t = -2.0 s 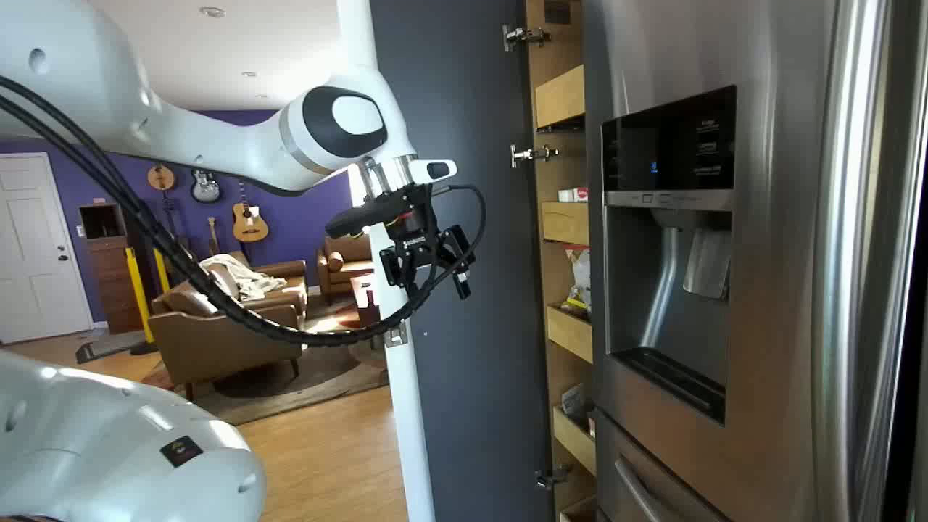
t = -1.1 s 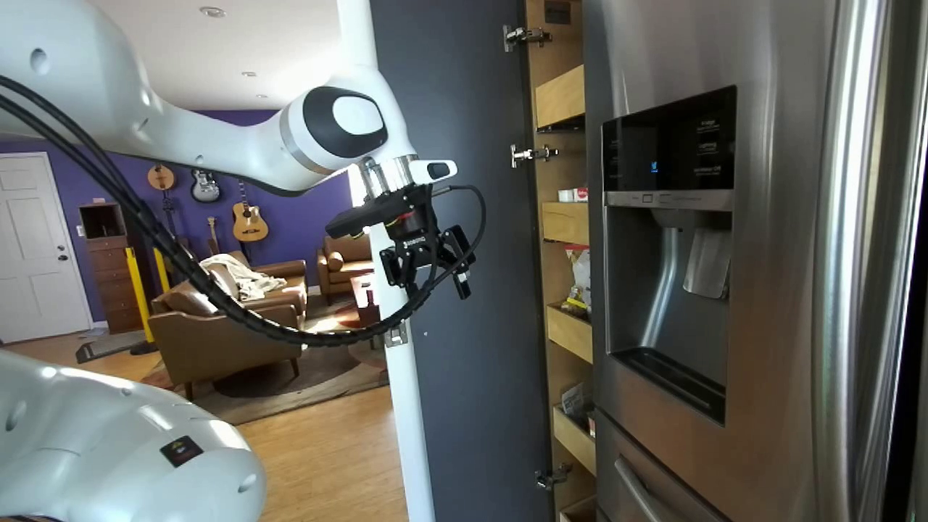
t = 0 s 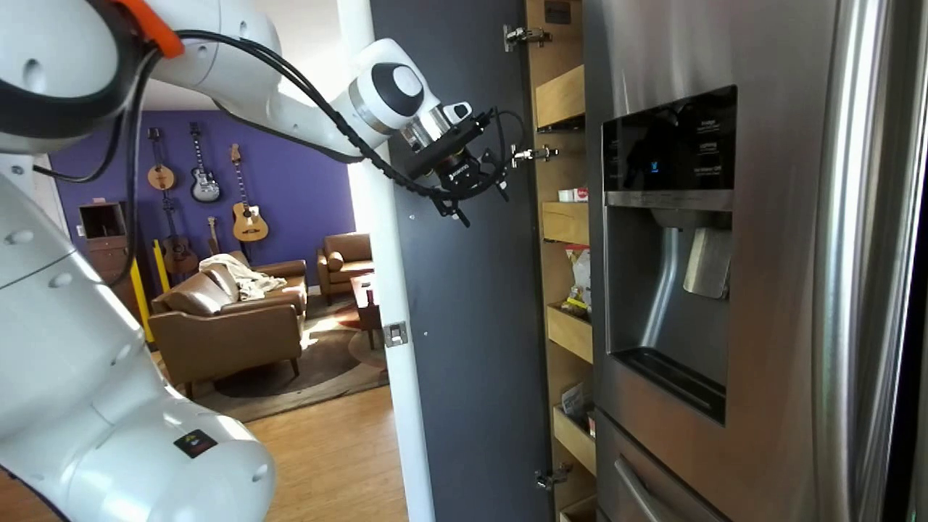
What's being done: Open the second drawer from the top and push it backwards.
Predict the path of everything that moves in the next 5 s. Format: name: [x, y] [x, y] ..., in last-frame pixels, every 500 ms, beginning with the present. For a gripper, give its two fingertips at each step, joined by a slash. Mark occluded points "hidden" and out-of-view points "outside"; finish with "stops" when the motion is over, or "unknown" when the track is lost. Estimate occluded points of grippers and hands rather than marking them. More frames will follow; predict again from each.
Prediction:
gripper: [507, 201]/[471, 225] [529, 194]/[499, 221] [528, 191]/[498, 218] [541, 195]/[513, 221] [558, 196]/[535, 223] [569, 196]/[550, 223] [574, 202]/[556, 228] [578, 202]/[560, 228] [577, 208]/[557, 232] [567, 205]/[544, 227] [560, 207]/[536, 226]

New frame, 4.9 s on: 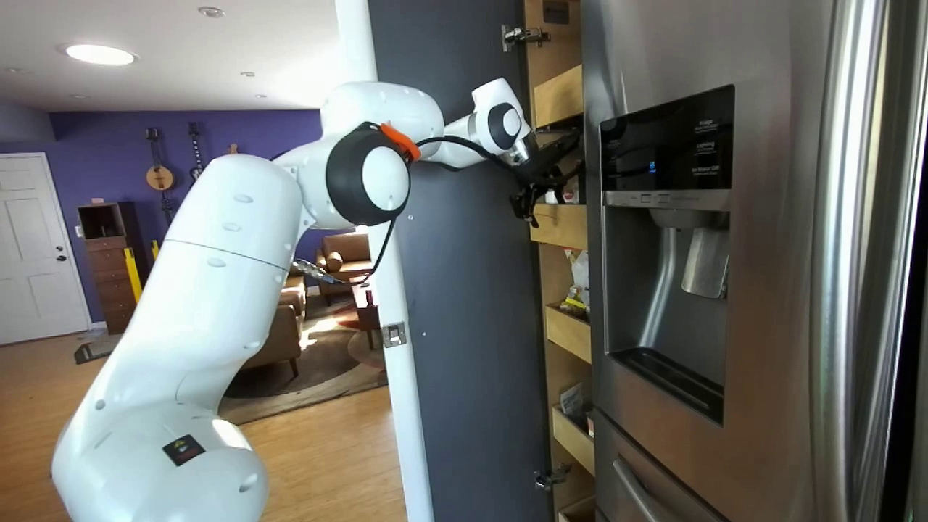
light wooden drawer: [570, 226] [560, 229] [539, 235] [517, 240] [502, 244] [490, 247] [482, 248] stops
gripper: [562, 206]/[538, 226] [544, 209]/[518, 227] [487, 231]/[457, 240] [453, 238]/[415, 237] [427, 212]/[385, 212] [417, 174]/[374, 177] [429, 143]/[386, 149] [447, 130]/[402, 136] [442, 133]/[396, 138] [379, 129]/[333, 129] [333, 153]/[290, 149]

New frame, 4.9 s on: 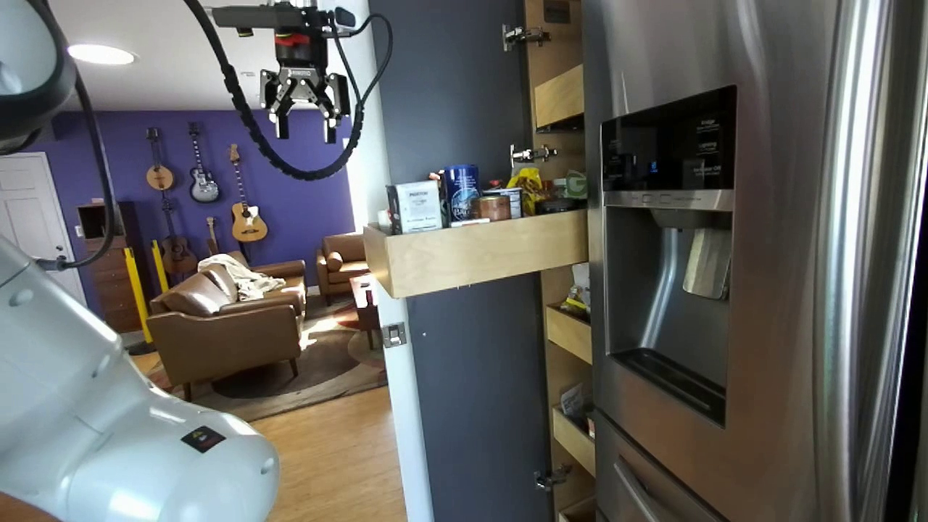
light wooden drawer: [480, 249] [480, 249] [480, 249] [480, 249] [480, 249] [480, 249] [485, 248] [495, 246] [501, 244] stops
gripper: [333, 145]/[289, 141] [346, 206]/[307, 202] [352, 215]/[314, 213] [333, 228]/[307, 228] [339, 239]/[334, 239] [365, 243]/[365, 243] [379, 244]/[379, 244] [399, 243]/[398, 243] [412, 242]/[412, 242] [418, 243]/[418, 243] [373, 252]/[363, 252]

